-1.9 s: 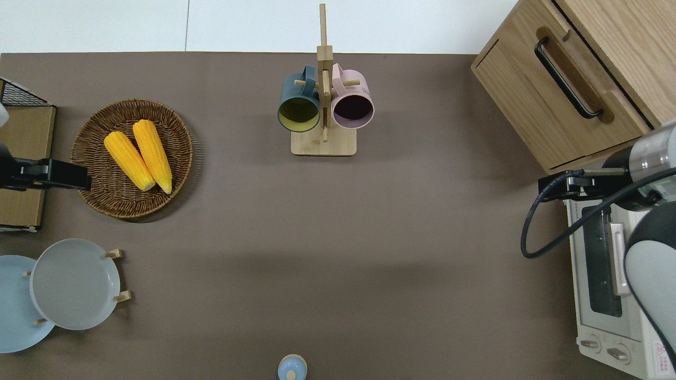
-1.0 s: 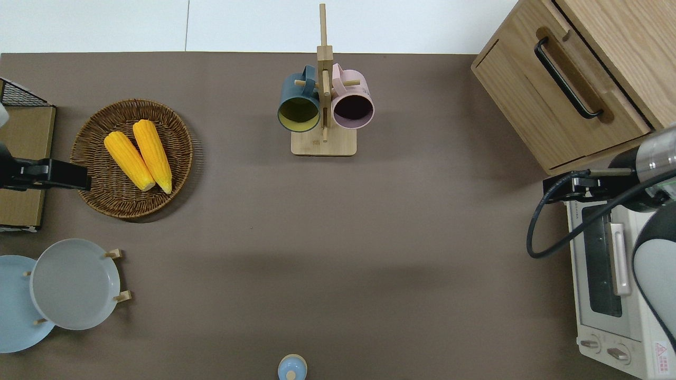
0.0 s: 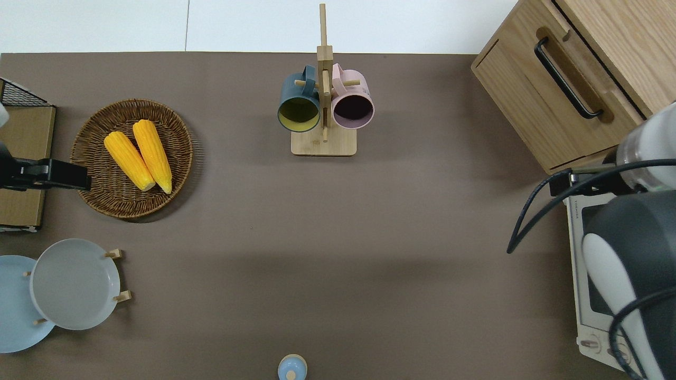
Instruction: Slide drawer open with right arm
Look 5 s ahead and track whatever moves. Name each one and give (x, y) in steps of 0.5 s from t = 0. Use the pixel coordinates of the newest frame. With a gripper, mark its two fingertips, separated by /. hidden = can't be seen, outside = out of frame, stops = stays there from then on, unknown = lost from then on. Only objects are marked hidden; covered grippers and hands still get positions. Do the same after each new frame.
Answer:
wooden drawer with black handle: (623, 55) (623, 55) (623, 55) (623, 55) (623, 55) (623, 55) (623, 55) (622, 56) (616, 60) (593, 73) (560, 94)
small green carton: hidden hidden hidden hidden hidden hidden hidden hidden hidden (591, 84) (557, 105)
right gripper: (552, 179)/(552, 190) (577, 136)/(572, 146) (599, 99)/(589, 109) (581, 82)/(567, 93) (577, 82)/(564, 92) (582, 78)/(568, 88) (586, 75)/(572, 86) (583, 79)/(574, 86) (574, 86)/(569, 91) (548, 102)/(543, 106) (511, 125)/(507, 129)

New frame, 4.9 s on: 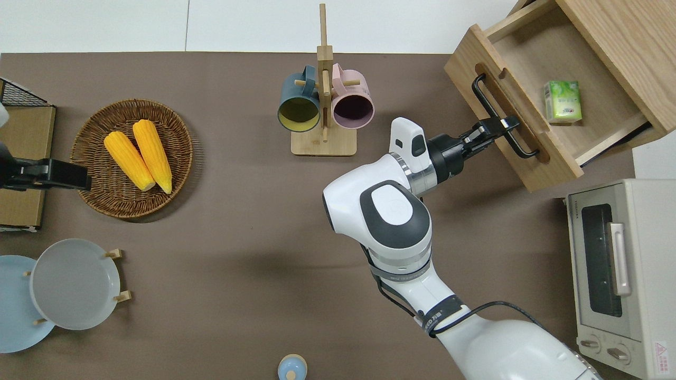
wooden drawer with black handle: (564, 91) (547, 101) (530, 112) (517, 120) stops
small green carton: (562, 102) (545, 114) (527, 125) (513, 134) stops
right gripper: (517, 121)/(512, 126) (497, 135)/(493, 139) (477, 148)/(474, 152) (462, 158)/(458, 163) (462, 158)/(458, 163) (461, 158)/(458, 163) (458, 154)/(451, 162) (444, 172)/(436, 179) (440, 185)/(433, 191) (496, 206)/(491, 213) (517, 209)/(515, 217)

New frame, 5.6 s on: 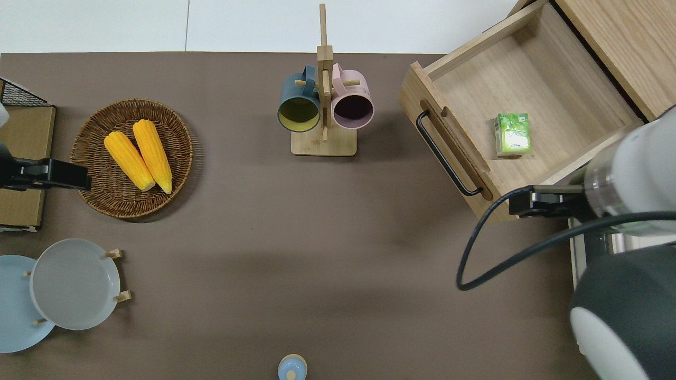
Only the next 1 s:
right gripper: (511, 198)/(511, 208) (558, 183)/(558, 193) (562, 183)/(562, 193)

